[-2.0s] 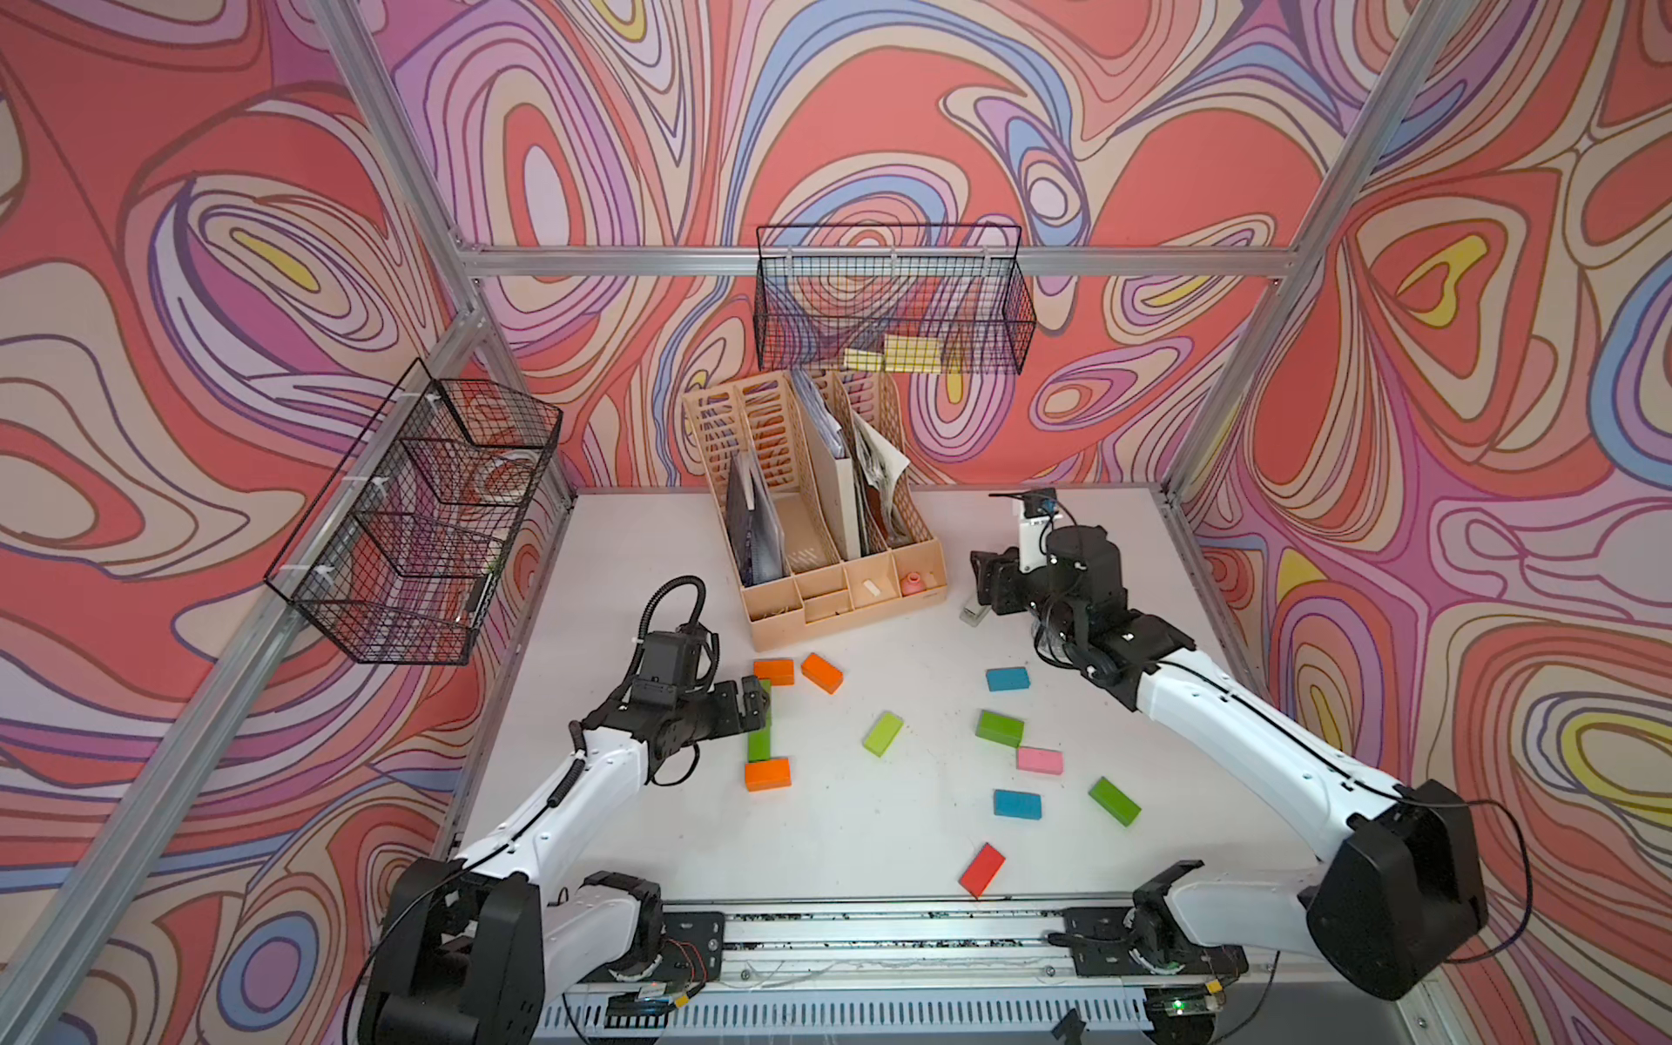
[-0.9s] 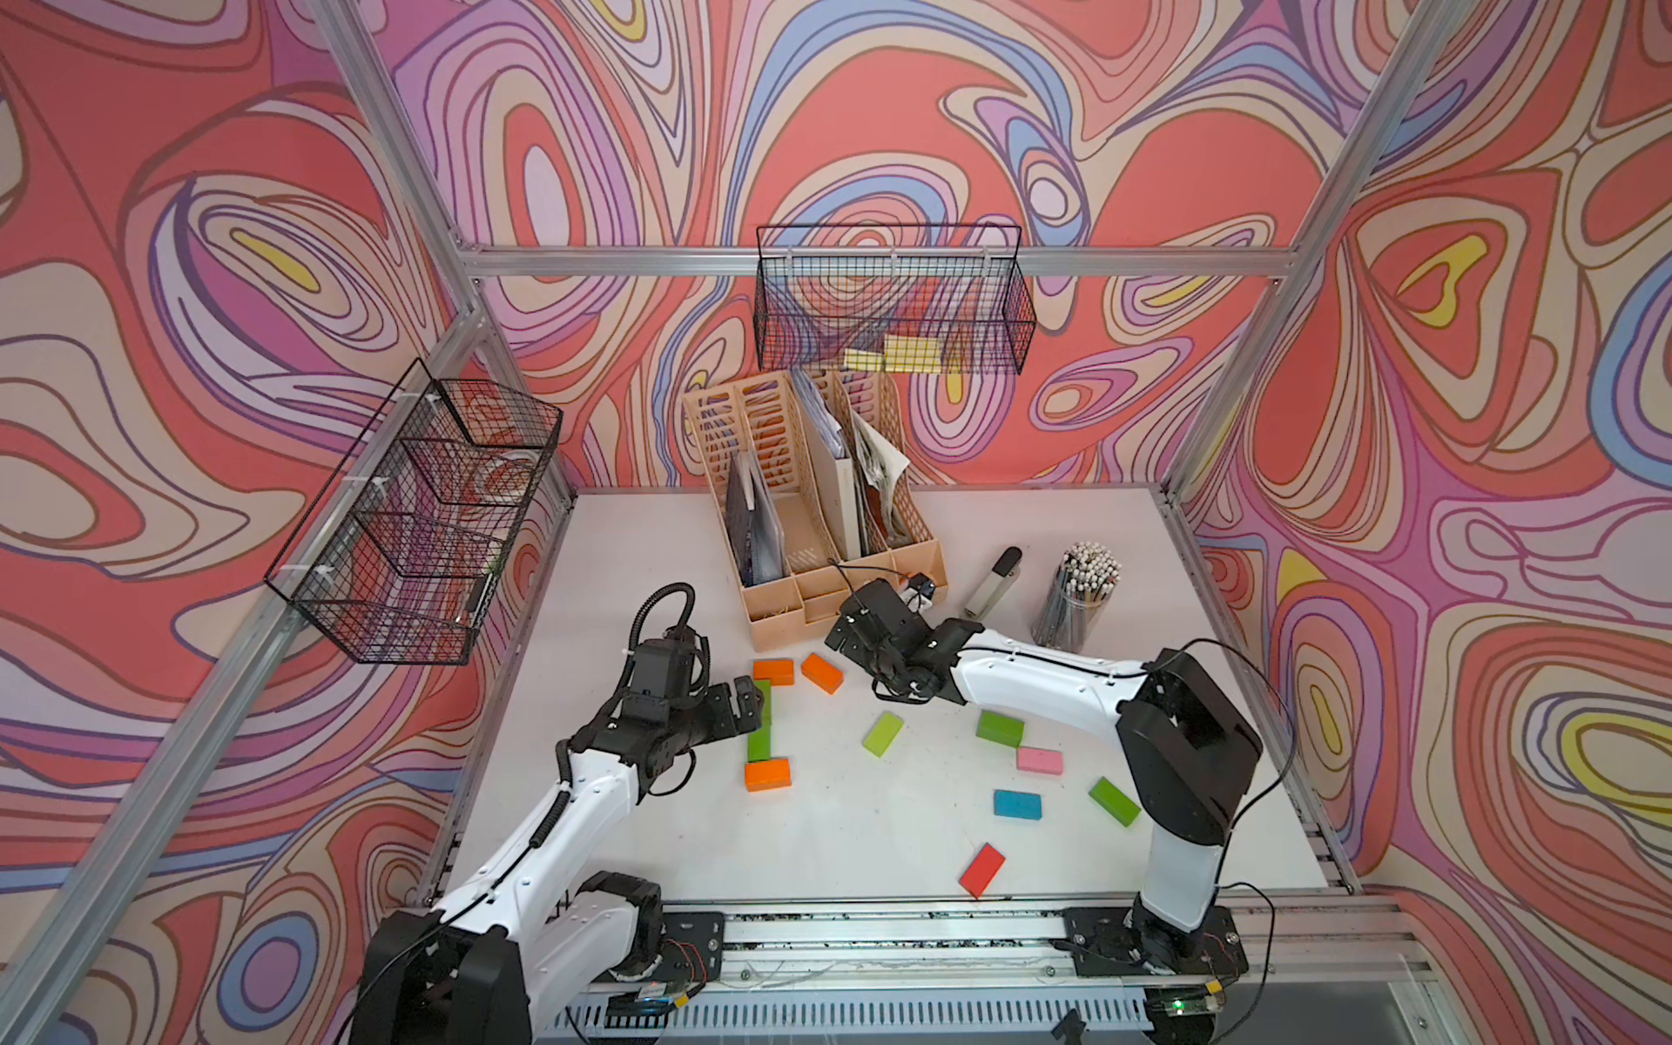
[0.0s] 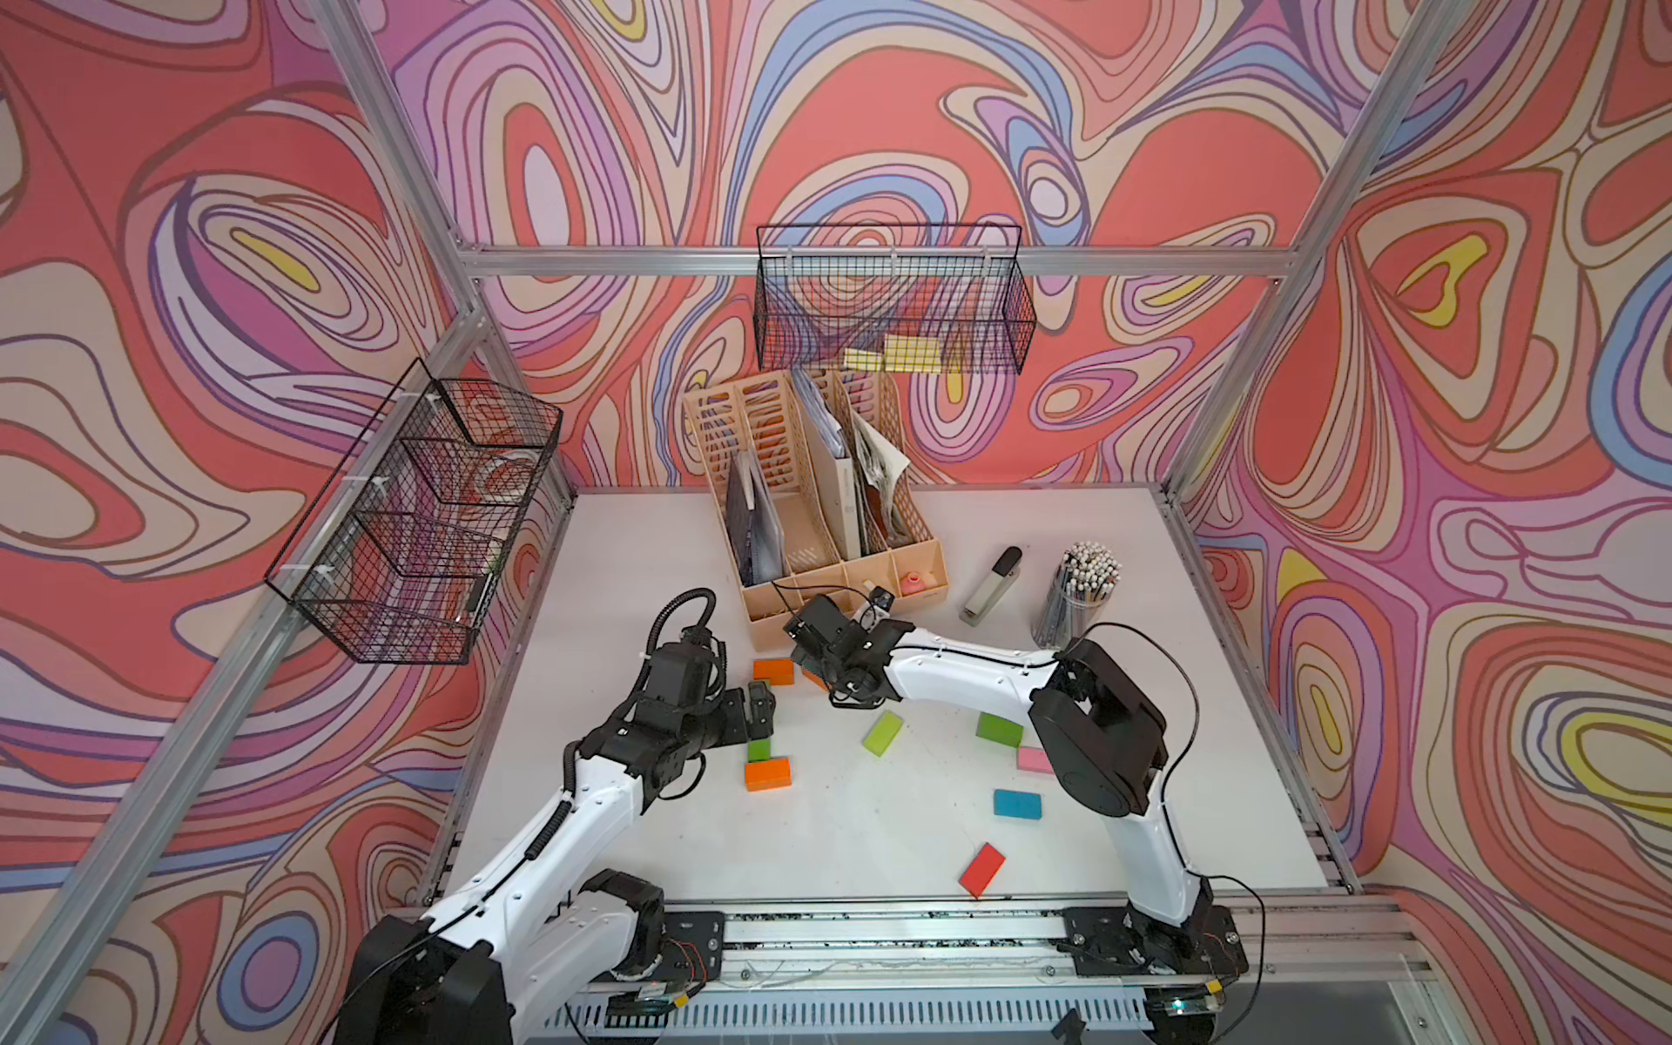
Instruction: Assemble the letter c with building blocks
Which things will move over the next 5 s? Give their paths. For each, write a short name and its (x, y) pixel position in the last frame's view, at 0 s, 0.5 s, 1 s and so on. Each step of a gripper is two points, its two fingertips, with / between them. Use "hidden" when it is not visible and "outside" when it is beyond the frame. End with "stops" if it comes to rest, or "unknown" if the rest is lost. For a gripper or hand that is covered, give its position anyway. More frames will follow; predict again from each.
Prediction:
robot's right gripper: (810, 644)/(857, 673) (808, 654)/(856, 681) (800, 656)/(845, 679) (811, 667)/(853, 685) (824, 675)/(868, 682) (826, 665)/(869, 670) (824, 668)/(872, 688) (816, 663)/(861, 684) (813, 651)/(857, 671) (807, 650)/(850, 670) (798, 644)/(840, 663)

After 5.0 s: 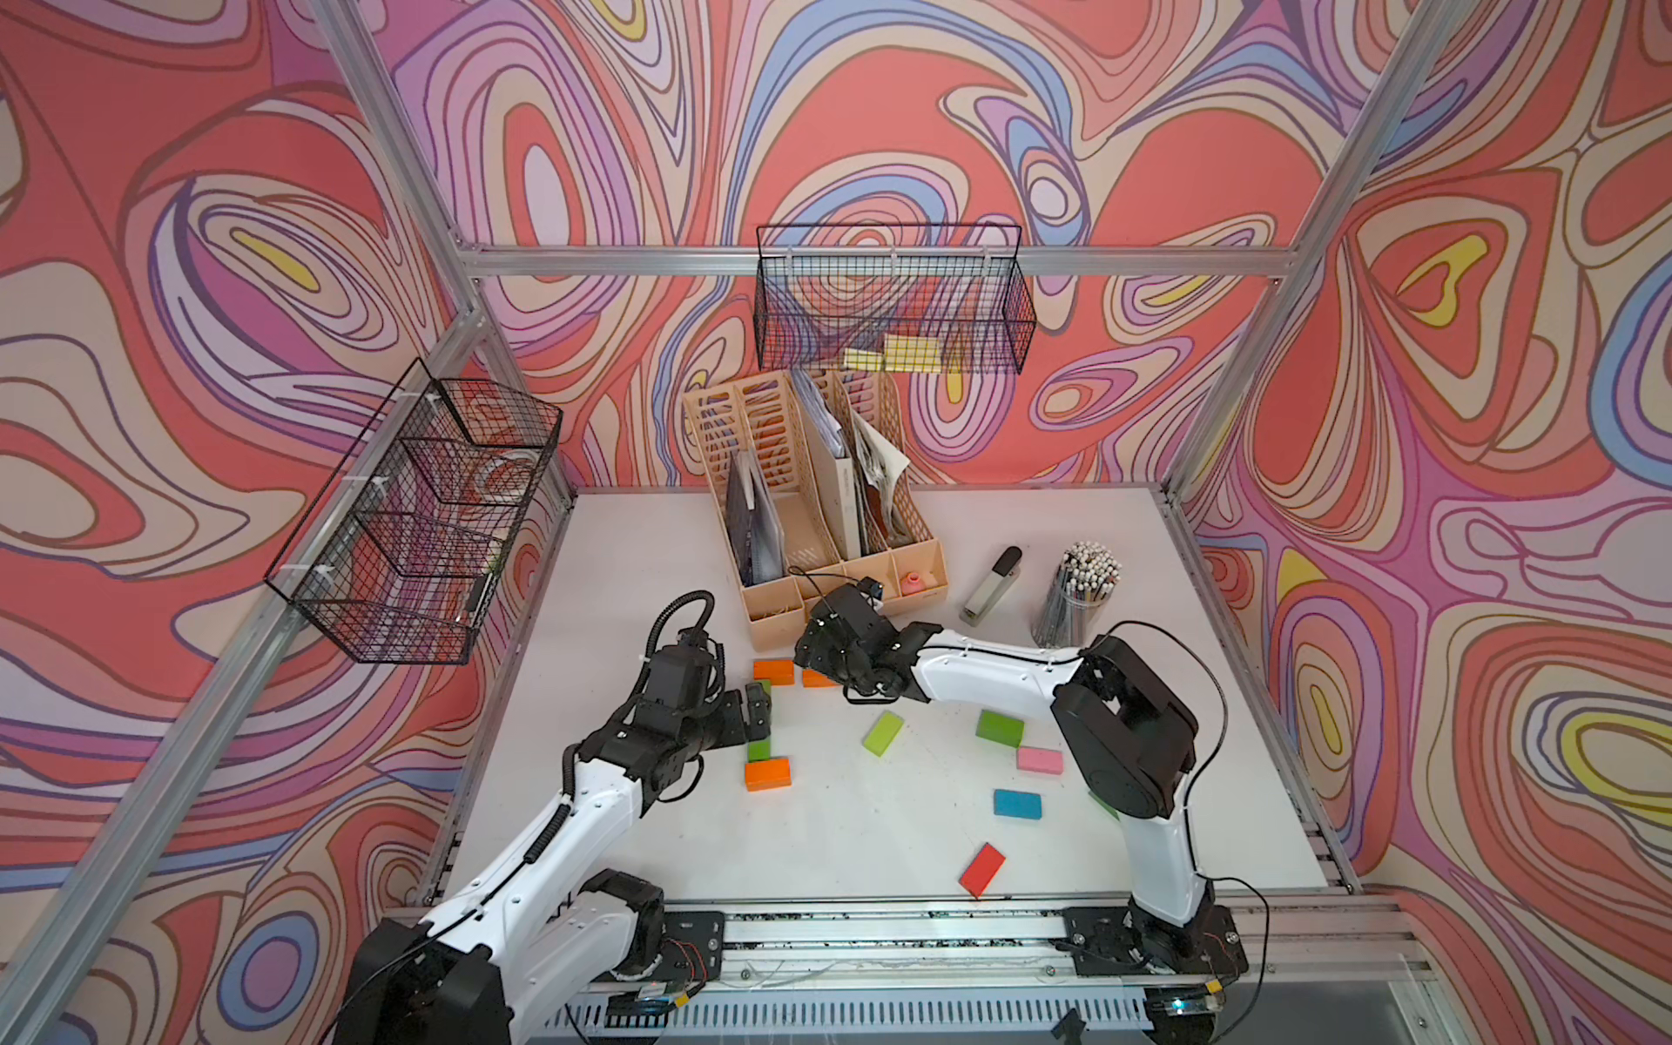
robot's right gripper: (798, 645)/(840, 663) (804, 644)/(847, 662) (808, 649)/(853, 665) (801, 647)/(845, 664) (798, 650)/(841, 667) (798, 649)/(839, 668) (795, 647)/(835, 667) (797, 647)/(838, 667) (827, 646)/(873, 655) (902, 663)/(957, 670) (960, 708)/(1022, 724)

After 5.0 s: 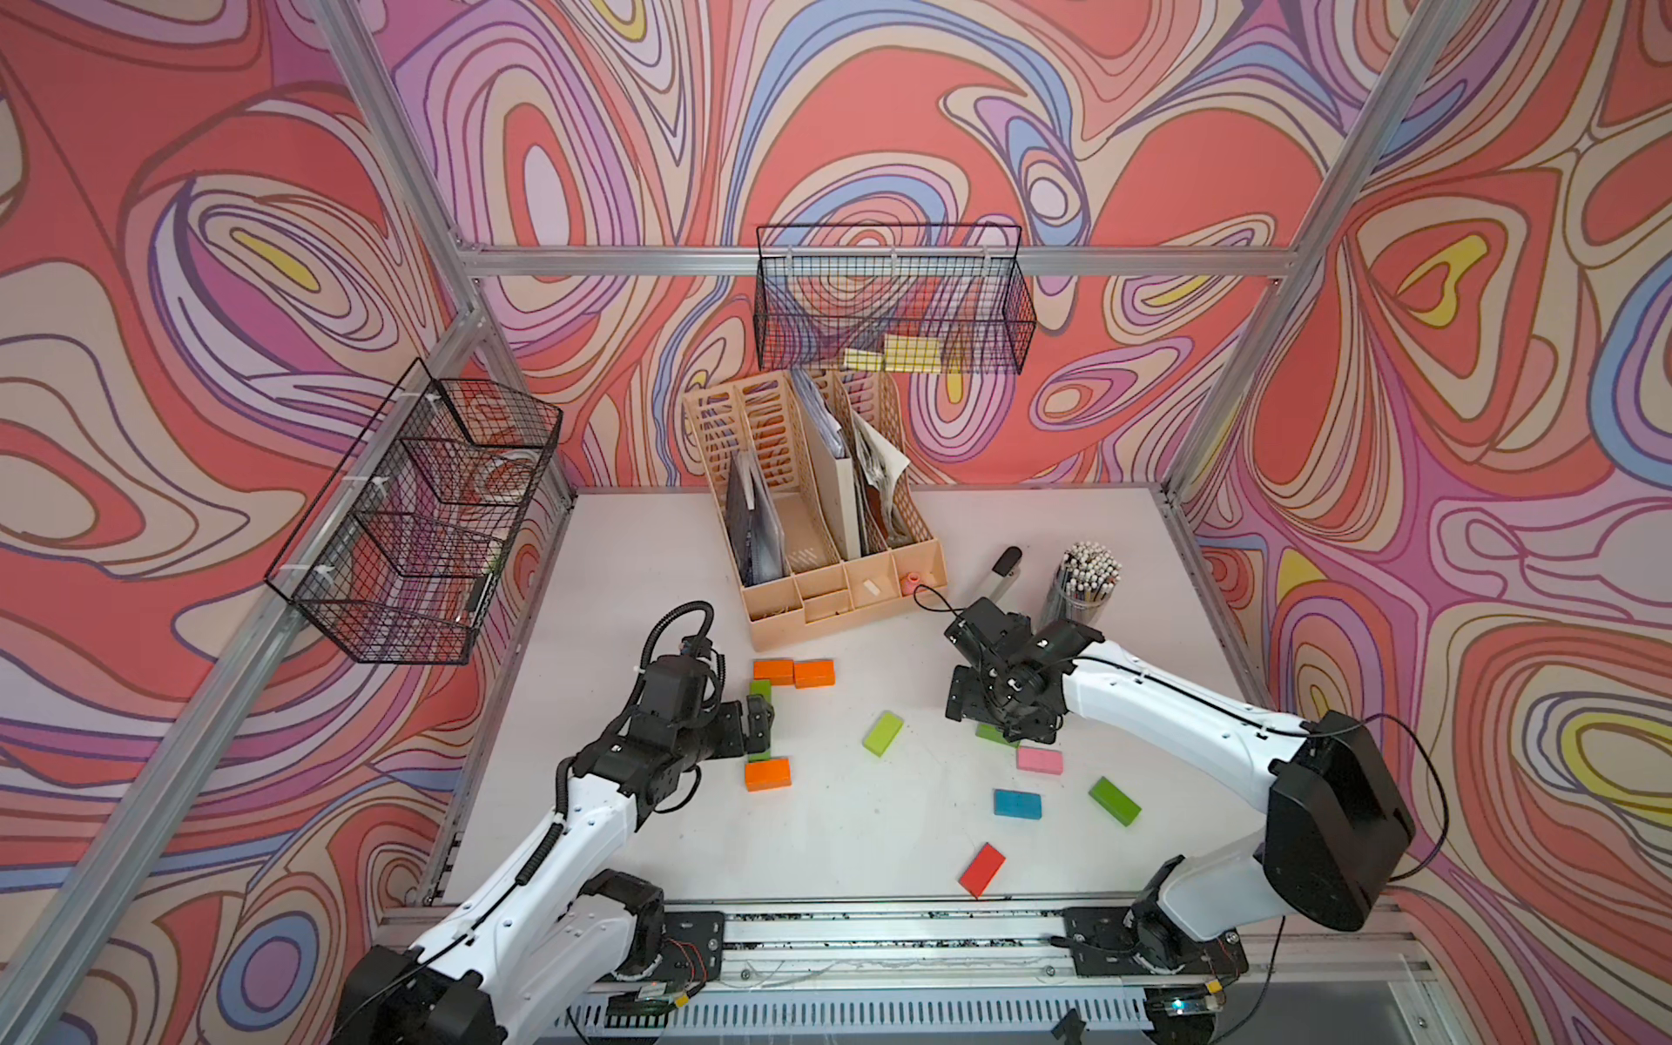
green block: (998, 726) (998, 726) (998, 726) (998, 729) (968, 725) (938, 721) (854, 745) (826, 755) (823, 760) stops
robot's right gripper: (960, 708)/(1022, 724) (978, 703)/(1038, 727) (975, 707)/(1030, 725) (978, 715)/(1028, 729) (981, 715)/(1021, 725) (921, 712)/(959, 717) (835, 737)/(874, 736) (806, 750)/(845, 747) (803, 756)/(842, 753) stops

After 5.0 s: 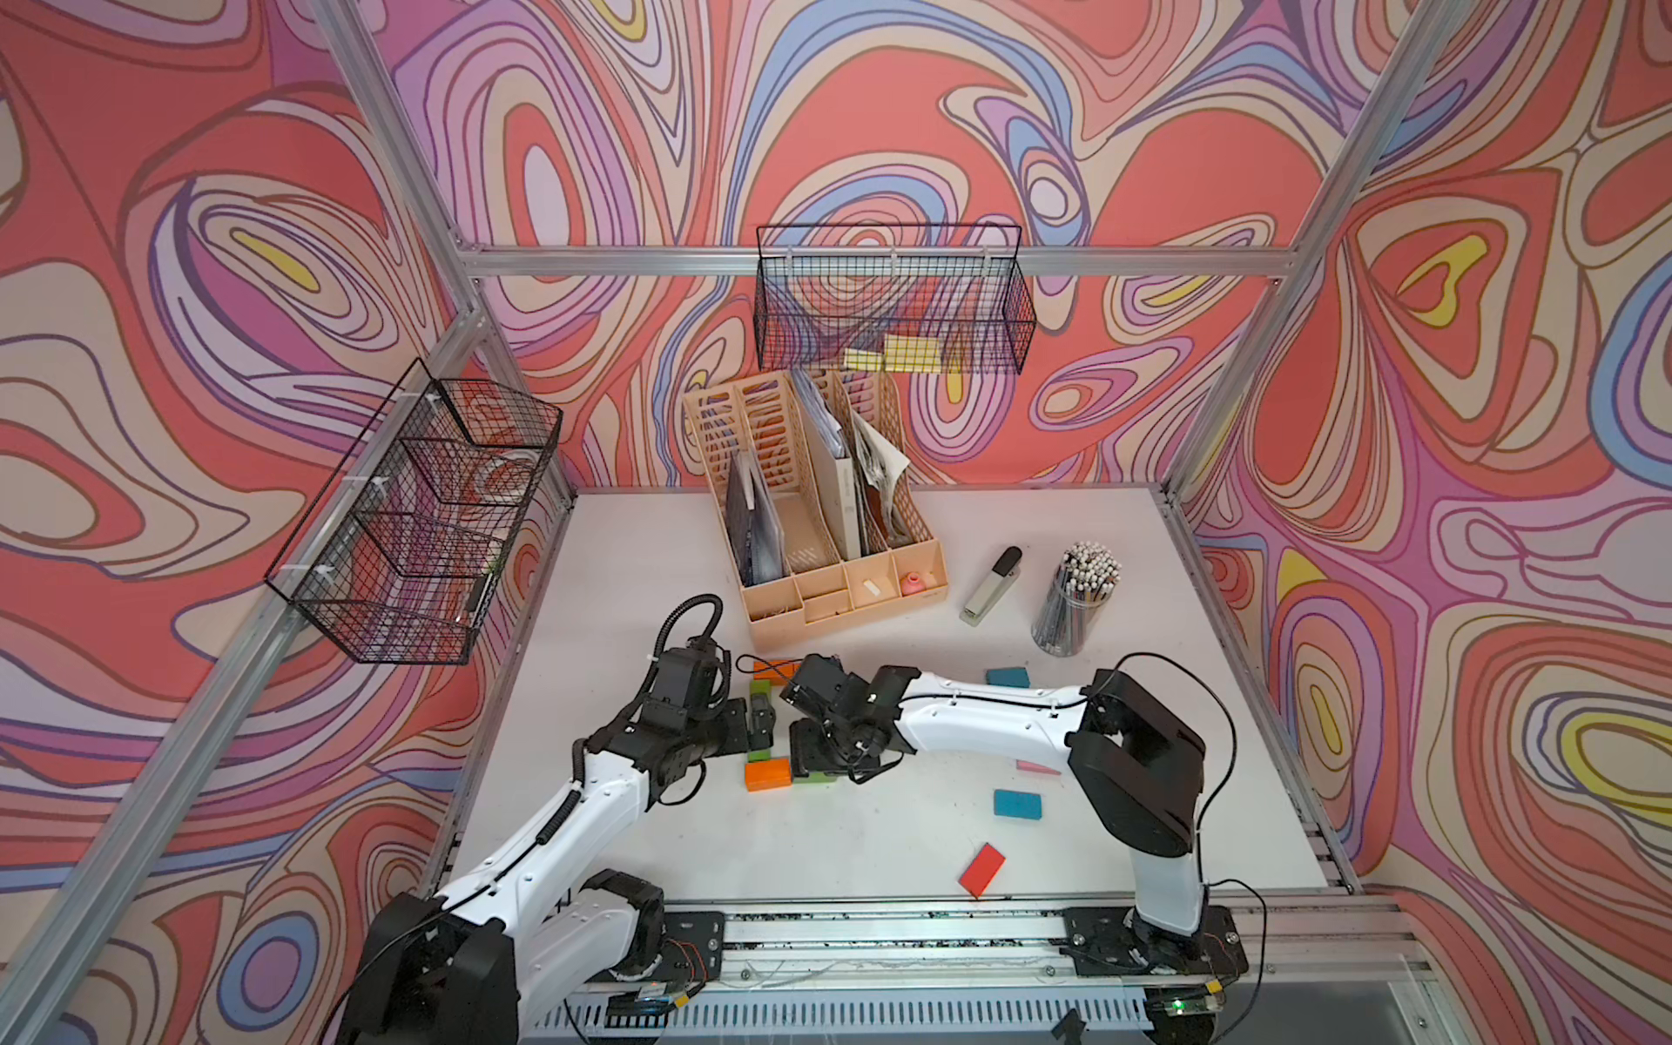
robot's right gripper: (793, 763)/(836, 762) (795, 762)/(844, 762) (791, 760)/(839, 763) (792, 767)/(841, 772) (789, 762)/(838, 768) (788, 762)/(837, 768) (789, 760)/(837, 767) (786, 759)/(835, 766) (802, 741)/(851, 749) (825, 688)/(870, 694) (822, 672)/(859, 677)

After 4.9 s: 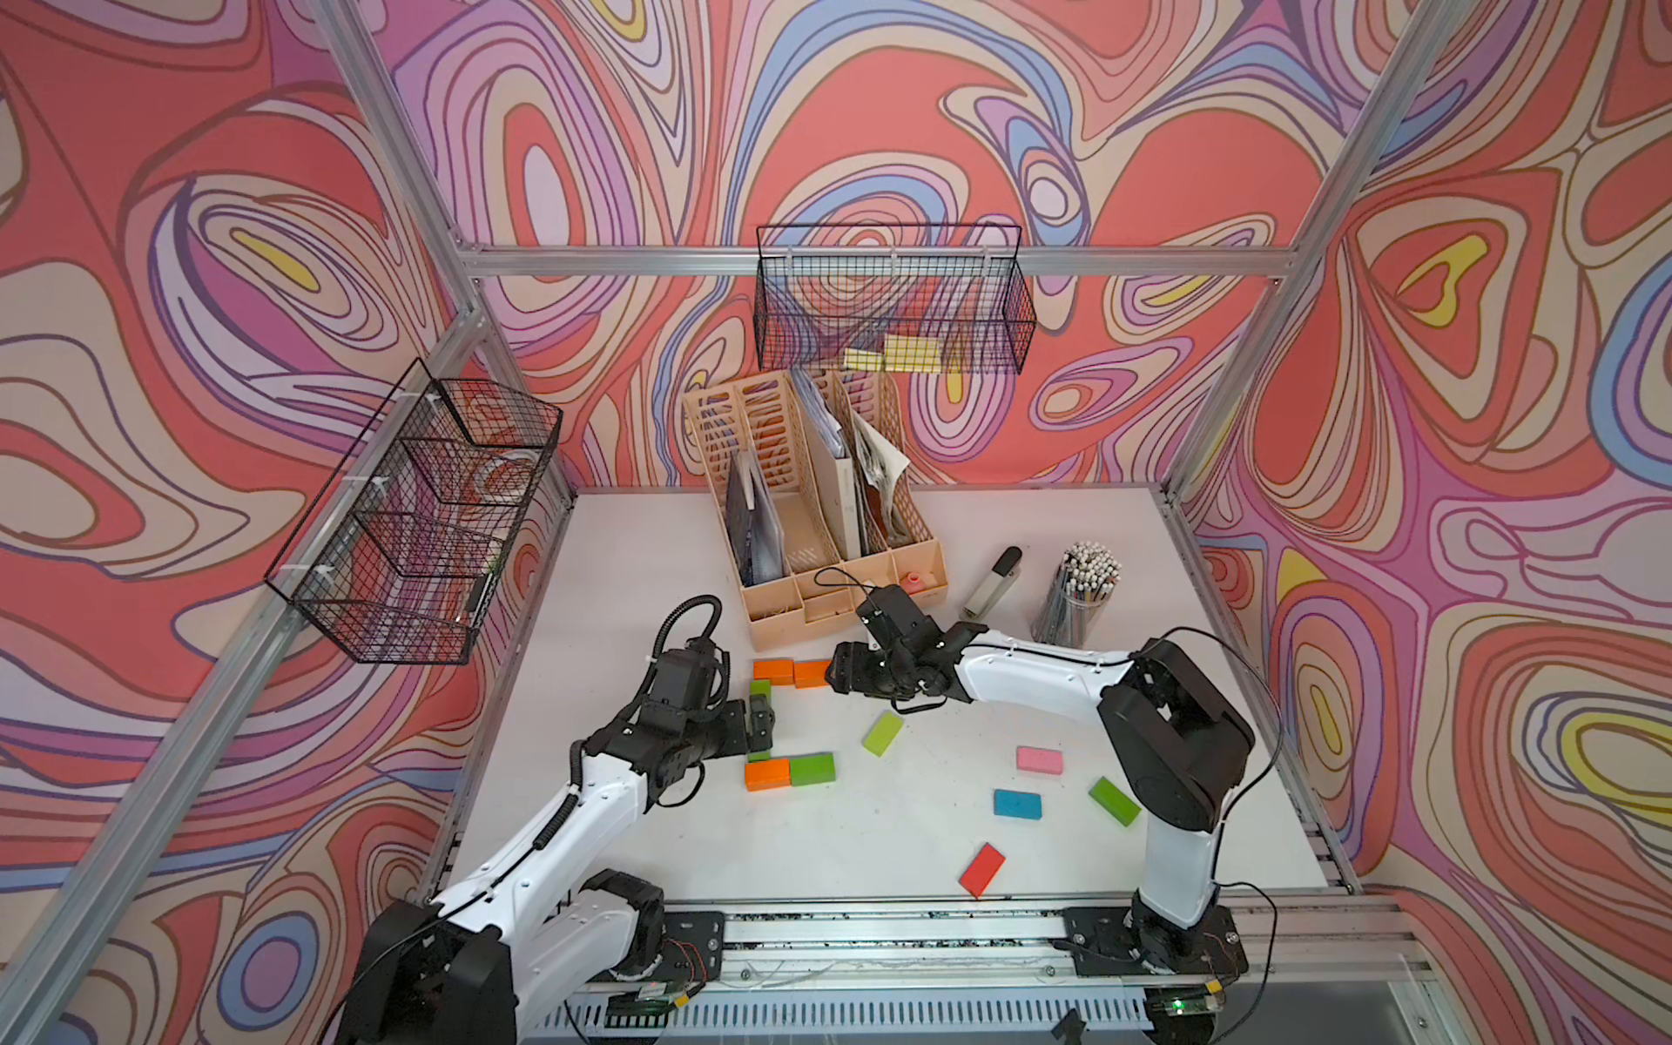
robot's left gripper: (711, 727)/(772, 717) (711, 727)/(772, 717) (711, 727)/(772, 717) (711, 727)/(772, 717) (709, 725)/(770, 716) (734, 698)/(792, 696) stops
robot's right gripper: (826, 676)/(864, 681) (807, 669)/(841, 674) (804, 671)/(837, 676) (801, 671)/(834, 676) (830, 658)/(867, 661) (887, 678)/(935, 665) (884, 727)/(925, 701) (871, 750)/(908, 715) (873, 750)/(904, 714) (876, 752)/(901, 717) (906, 756)/(919, 720)

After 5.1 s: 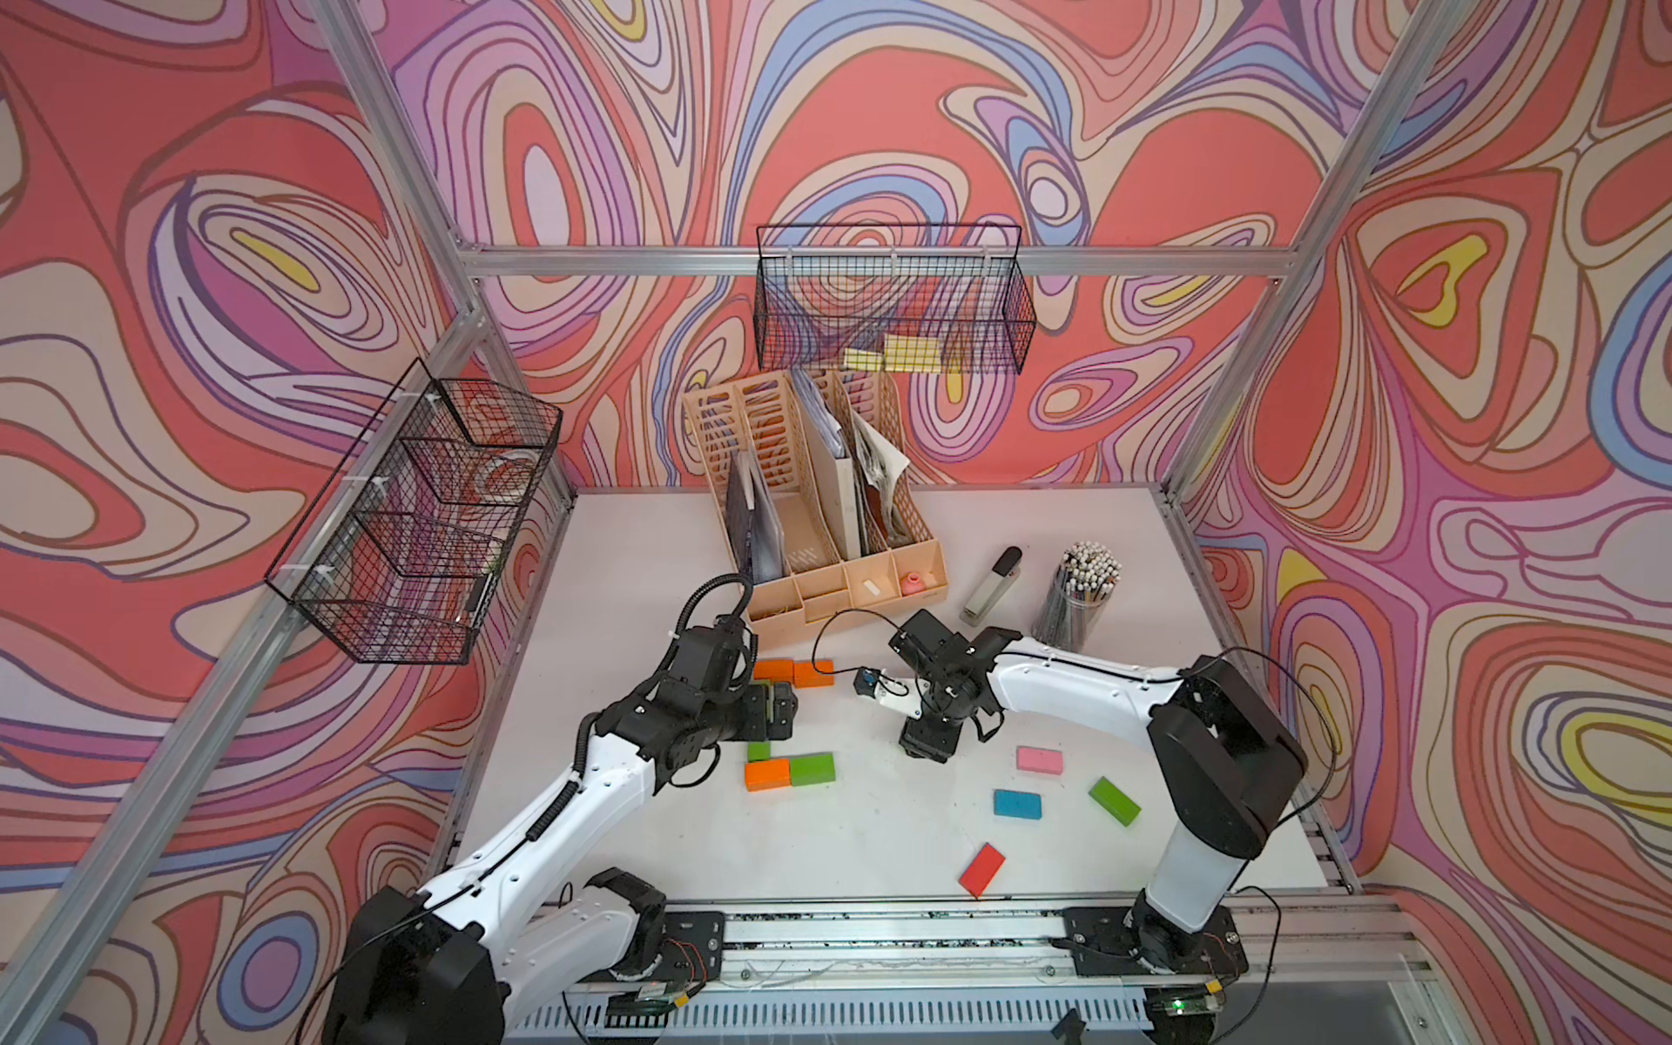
robot's right gripper: (912, 753)/(923, 716) (936, 750)/(936, 711) (939, 753)/(936, 696) (910, 686)/(940, 653) (913, 686)/(958, 689) (912, 701)/(951, 707) (916, 721)/(948, 727) (915, 722)/(935, 724) (908, 714)/(932, 713) (920, 696)/(961, 700) (967, 768)/(1006, 782)

